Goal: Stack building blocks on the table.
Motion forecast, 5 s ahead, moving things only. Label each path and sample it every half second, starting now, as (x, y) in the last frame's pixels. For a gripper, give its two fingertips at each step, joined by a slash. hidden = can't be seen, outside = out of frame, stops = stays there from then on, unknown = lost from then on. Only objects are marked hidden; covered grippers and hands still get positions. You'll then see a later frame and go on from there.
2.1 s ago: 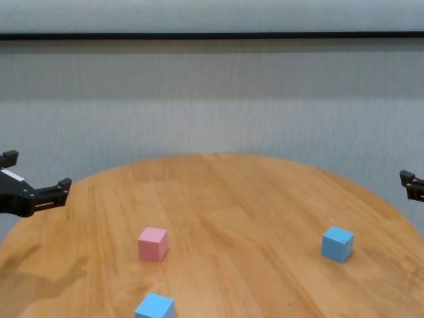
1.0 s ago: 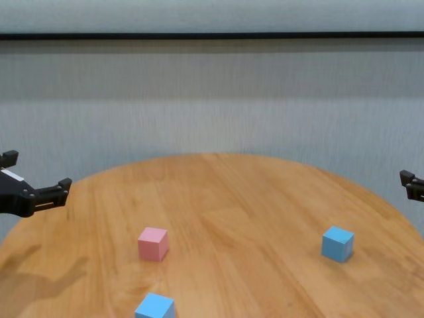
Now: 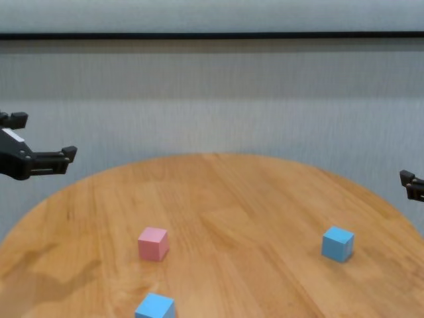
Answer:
robot's left gripper: (25, 113)/(70, 144) (28, 117)/(70, 149) (47, 139)/(86, 174) (87, 182)/(121, 227) (125, 220)/(157, 271) (146, 242)/(178, 293) (153, 251)/(185, 299) (154, 260)/(186, 305) (153, 267)/(185, 310) (150, 268)/(182, 310) (150, 272)/(181, 315)

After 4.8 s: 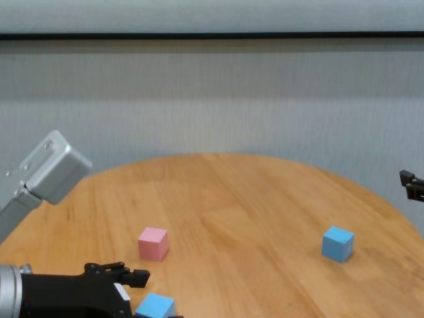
blue cube: (155, 311) (155, 311) (155, 311) (155, 311) (155, 311) (154, 307) (154, 293) (179, 254) (203, 214) (226, 186) (233, 197)
robot's left gripper: (150, 270)/(181, 312) (150, 276)/outside (148, 281)/outside (149, 285)/outside (153, 290)/outside (155, 293)/(172, 317) (158, 269)/(176, 290) (179, 206)/(198, 223) (205, 169)/(226, 184) (222, 173)/(242, 188) (229, 185)/(248, 199)

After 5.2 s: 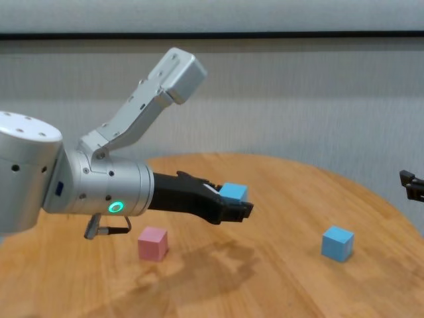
blue cube: (233, 199) (224, 217) (229, 221) (230, 225) (230, 228) (229, 231) (227, 233) stops
robot's left gripper: (226, 190)/(246, 204) (220, 202)/(239, 216) (224, 208)/(242, 222) (224, 210)/(243, 224) (224, 213)/(242, 227) (224, 218)/(242, 231) (220, 217)/(242, 233) (213, 200)/(243, 220) (190, 155)/(225, 177) (147, 131)/(183, 155) (112, 133)/(147, 158)

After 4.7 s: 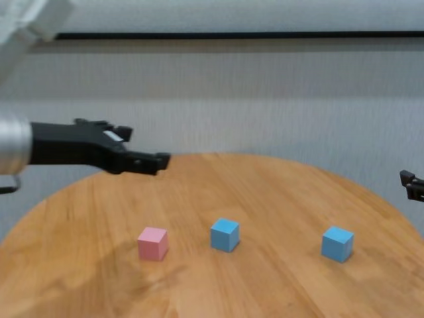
robot's left gripper: (129, 131)/(165, 155) (108, 134)/(143, 160) (112, 134)/(147, 159) (114, 134)/(149, 159) stops
robot's right gripper: (403, 176)/outside (398, 175)/outside (386, 171)/outside (378, 171)/(412, 152) (362, 188)/(394, 171) (348, 208)/(380, 189) (339, 216)/(370, 197) (330, 223)/(361, 204) (321, 230)/(353, 211) (319, 236)/(351, 218) (316, 241)/(348, 223)

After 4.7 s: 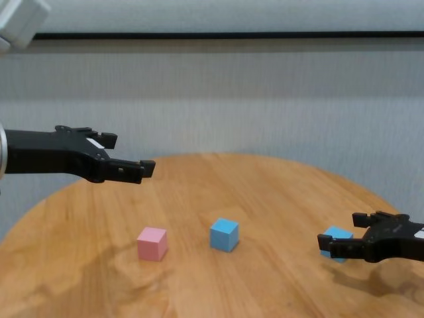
blue cube: (338, 244) (338, 244) (338, 244) (338, 244) (338, 244) (338, 244) (336, 242) (328, 218) (311, 173) (294, 146) (272, 144)
robot's right gripper: (318, 239)/(350, 221) (314, 242)/(346, 224) (311, 245)/(343, 227) (309, 247)/(341, 229) (308, 248)/(339, 232) (312, 248)/(336, 235) (317, 245)/(332, 237) (312, 219)/(325, 213) (295, 175)/(308, 168) (277, 149)/(290, 142) (256, 142)/(268, 135)

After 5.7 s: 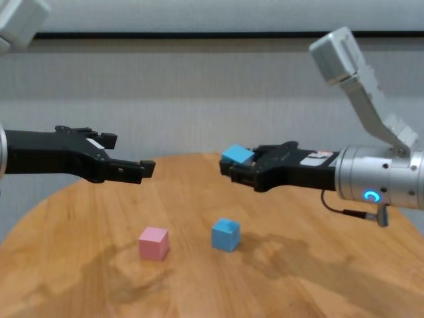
blue cube: (238, 162) (230, 182) (230, 198) (230, 206) (230, 212) (230, 214) (226, 213) stops
robot's right gripper: (224, 165)/(236, 156) (213, 188)/(225, 179) (214, 202)/(226, 193) (214, 210)/(227, 201) (214, 215)/(226, 207) (214, 218)/(226, 209) (212, 218)/(223, 209) (211, 220)/(223, 211) (210, 218)/(224, 207) (208, 202)/(232, 185) (230, 171)/(264, 149)

